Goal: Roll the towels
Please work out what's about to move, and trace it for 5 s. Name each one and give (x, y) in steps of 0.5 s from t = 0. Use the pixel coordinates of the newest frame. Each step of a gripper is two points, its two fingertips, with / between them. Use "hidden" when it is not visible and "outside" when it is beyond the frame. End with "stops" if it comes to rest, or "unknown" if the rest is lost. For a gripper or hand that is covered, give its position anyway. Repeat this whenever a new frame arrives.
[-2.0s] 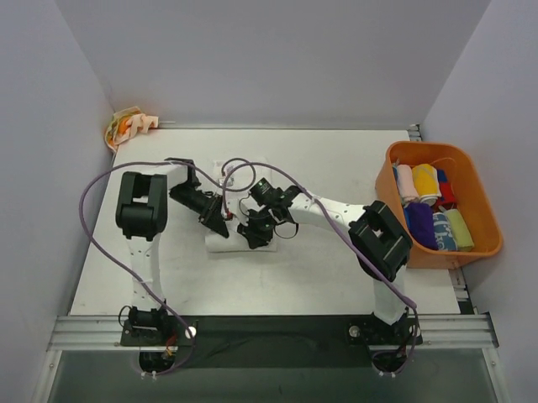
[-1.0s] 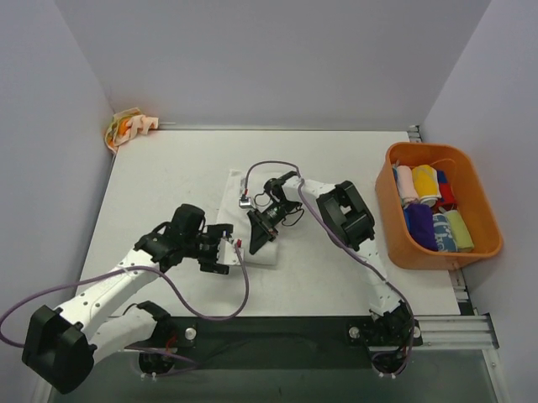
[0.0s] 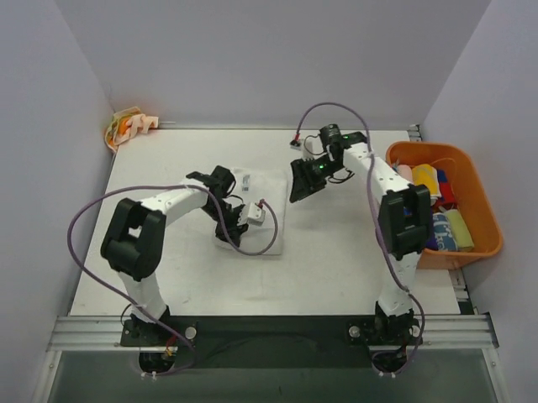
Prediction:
white towel: (253, 212) (250, 210) (249, 210) (248, 211) (249, 224) (252, 237) (256, 243) (259, 243) (264, 248) (262, 245) (261, 242)
robot's left gripper: (240, 239)/(239, 246) (241, 236)/(241, 239) (242, 236)/(243, 238) (241, 236)/(242, 237) (201, 214)/(204, 217) (212, 232)/(217, 256) (245, 244)/(240, 271) (250, 253)/(247, 262) (254, 257)/(253, 264) (252, 251)/(253, 252) (250, 251)/(251, 251)
robot's right gripper: (290, 202)/(295, 200) (293, 231)/(298, 221) (256, 246)/(257, 225) (252, 239)/(252, 232) (252, 250)/(252, 245) (252, 257)/(253, 256) (255, 260)/(257, 260) (259, 243)/(262, 242) (299, 192)/(309, 185) (300, 243)/(308, 224) (269, 260)/(268, 233)

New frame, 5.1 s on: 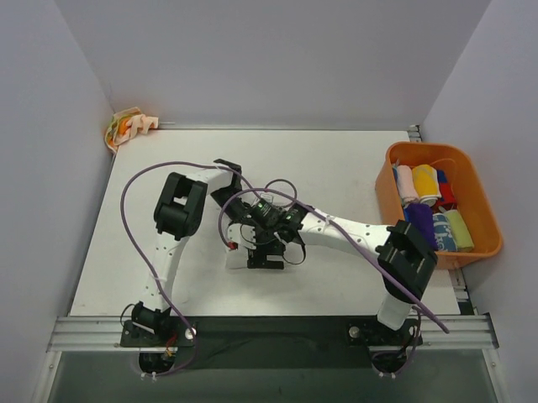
white towel: (261, 241) (254, 241) (252, 249) (253, 258) (256, 258) (259, 252) (261, 247) (262, 244) (262, 241) (254, 243) (249, 242)
robot's left gripper: (250, 251)/(251, 251) (241, 251)/(243, 251) (190, 208)/(197, 213) (229, 236)/(230, 262) (244, 248)/(241, 264) (248, 248)/(246, 257) (249, 240)/(248, 246) (250, 240)/(250, 242) (250, 244)/(250, 244) (240, 236)/(241, 236) (221, 244)/(225, 239)
robot's right gripper: (268, 265)/(266, 239) (261, 255)/(260, 250) (257, 258)/(257, 254) (257, 265)/(258, 265) (259, 262)/(261, 262) (266, 243)/(270, 243) (309, 200)/(315, 195) (279, 244)/(284, 221) (267, 255)/(266, 231) (262, 248)/(262, 233) (252, 250)/(252, 237)

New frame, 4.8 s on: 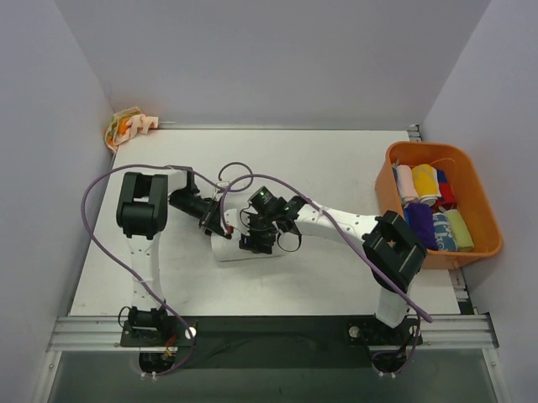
white towel: (248, 243) (249, 240) (251, 237) (252, 236) (254, 235) (257, 235) (257, 235) (257, 239) (256, 240) (258, 237) (282, 210)
robot's left gripper: (228, 242)/(231, 239) (209, 243)/(214, 235) (202, 238)/(208, 232) (219, 243)/(228, 238) (226, 234)/(234, 229) (223, 225)/(229, 223) (232, 229)/(233, 228) (232, 230)/(234, 227) (231, 235)/(233, 231) (223, 237)/(232, 224) (183, 201)/(202, 197)
robot's right gripper: (255, 250)/(255, 237) (251, 250)/(252, 237) (255, 246)/(257, 235) (257, 243)/(259, 232) (260, 242)/(263, 230) (260, 242)/(261, 231) (260, 244)/(262, 229) (269, 251)/(271, 225) (267, 252)/(269, 227) (266, 246)/(268, 236) (284, 229)/(291, 222)

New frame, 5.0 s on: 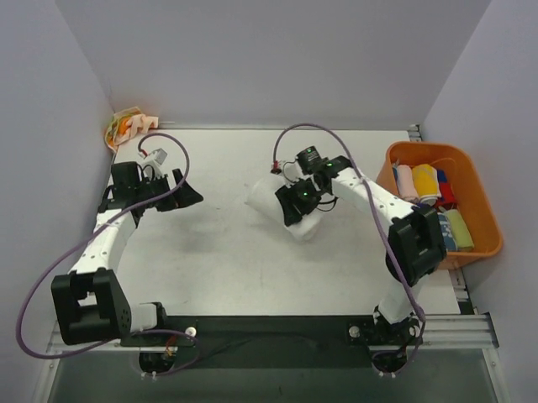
white towel: (284, 207) (419, 138) (430, 152) (440, 166) (448, 178) (447, 180) stops
robot's left gripper: (182, 200)/(202, 196) (191, 194)/(213, 196) (190, 196)/(212, 197) (188, 196)/(211, 198) (186, 199)/(209, 201) (183, 195)/(207, 197) (152, 173)/(181, 177) (132, 152)/(156, 165) (135, 125)/(153, 140) (132, 116)/(142, 129) (150, 139)/(150, 139)
robot's right gripper: (287, 224)/(295, 217) (409, 155)/(422, 154) (449, 183)/(462, 184) (448, 193)/(460, 193) (448, 192)/(461, 191) (438, 192)/(467, 191) (433, 165)/(467, 159) (370, 170)/(399, 157) (363, 174)/(391, 162) (361, 176)/(388, 164) (359, 175)/(386, 163)

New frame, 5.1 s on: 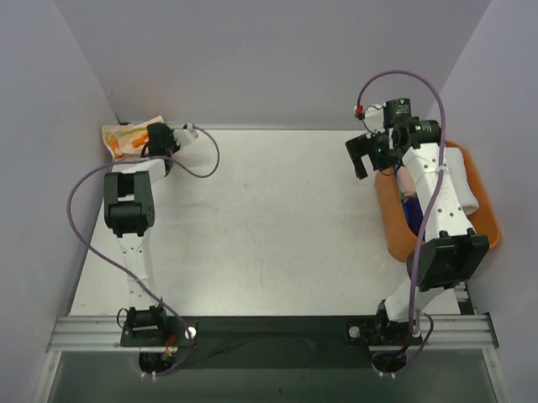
orange patterned towel: (132, 138) (252, 195) (256, 232) (255, 234) (259, 231) (264, 229) (263, 223) (253, 224) (243, 231) (239, 233) (242, 236)
robot's left gripper: (157, 140)/(157, 141) (229, 190)/(230, 193) (216, 230)/(224, 250) (251, 256)/(252, 280) (261, 259)/(261, 282) (265, 263)/(265, 264) (209, 214)/(209, 214) (181, 227)/(181, 227) (162, 242)/(180, 254) (179, 206)/(190, 213) (191, 202)/(197, 206)
robot's right gripper: (357, 175)/(384, 163) (343, 184)/(367, 174) (324, 224)/(334, 220) (300, 238)/(308, 235) (295, 242)/(301, 240) (300, 243)/(300, 243) (325, 223)/(325, 223) (331, 235)/(331, 235) (300, 227)/(301, 227) (296, 239)/(297, 239) (303, 251)/(304, 251)

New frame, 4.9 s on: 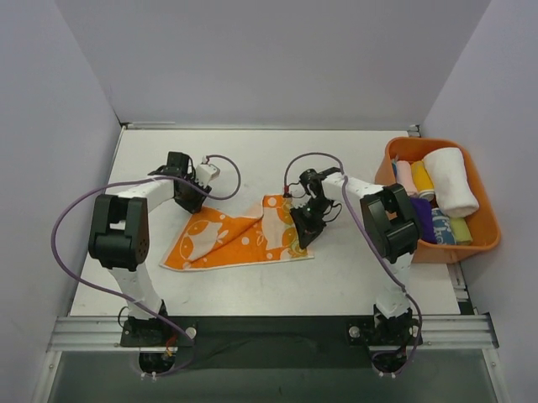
orange patterned towel: (241, 237) (244, 235) (246, 234) (246, 234) (246, 234) (247, 232) (253, 223) (256, 221) (258, 224) (257, 228) (256, 220)
robot's left gripper: (191, 204)/(199, 210) (177, 199)/(187, 205) (175, 180)/(188, 187) (178, 187)/(190, 192) (178, 193)/(189, 198) (182, 197)/(184, 197) (185, 187)/(185, 187) (185, 181)/(185, 181) (183, 199)/(183, 199) (186, 224)/(186, 224) (185, 213)/(185, 213)
robot's right gripper: (301, 248)/(302, 248) (310, 258)/(313, 257) (318, 193)/(328, 191) (316, 205)/(323, 203) (314, 205)/(320, 203) (314, 205)/(315, 205) (321, 188)/(321, 188) (327, 181)/(328, 181) (332, 200)/(332, 200) (330, 220)/(330, 220) (326, 205)/(327, 205)

